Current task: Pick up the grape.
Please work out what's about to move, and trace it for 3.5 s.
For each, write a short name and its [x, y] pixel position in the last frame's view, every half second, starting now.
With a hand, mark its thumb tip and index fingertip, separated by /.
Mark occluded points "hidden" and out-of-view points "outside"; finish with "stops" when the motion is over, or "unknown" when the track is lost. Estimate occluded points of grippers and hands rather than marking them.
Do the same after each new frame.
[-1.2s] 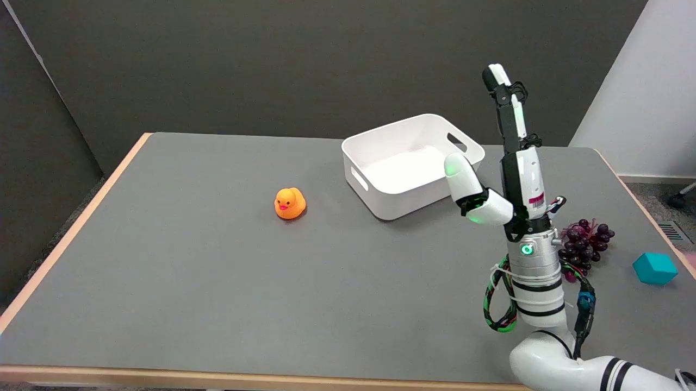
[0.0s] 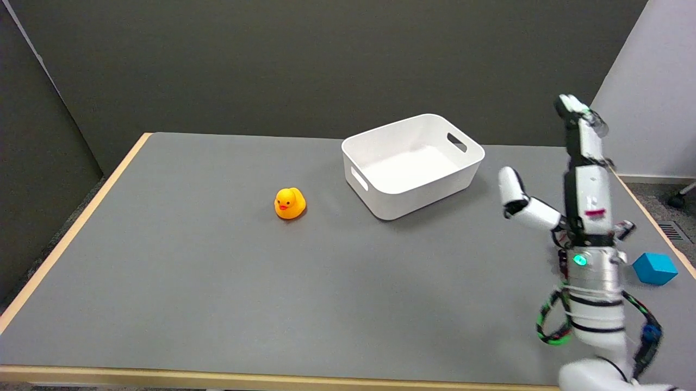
purple grape bunch: [584, 248] [584, 248] [584, 248] [583, 246] [581, 244] [574, 240] [564, 234] [561, 191]
white five-fingered robot hand: [506, 172]/[562, 100] [555, 214]/[616, 165] [576, 238]/[639, 203] [572, 241]/[632, 214] [559, 240]/[614, 217] [549, 241]/[597, 219] [544, 234]/[575, 216] [537, 191]/[567, 171]

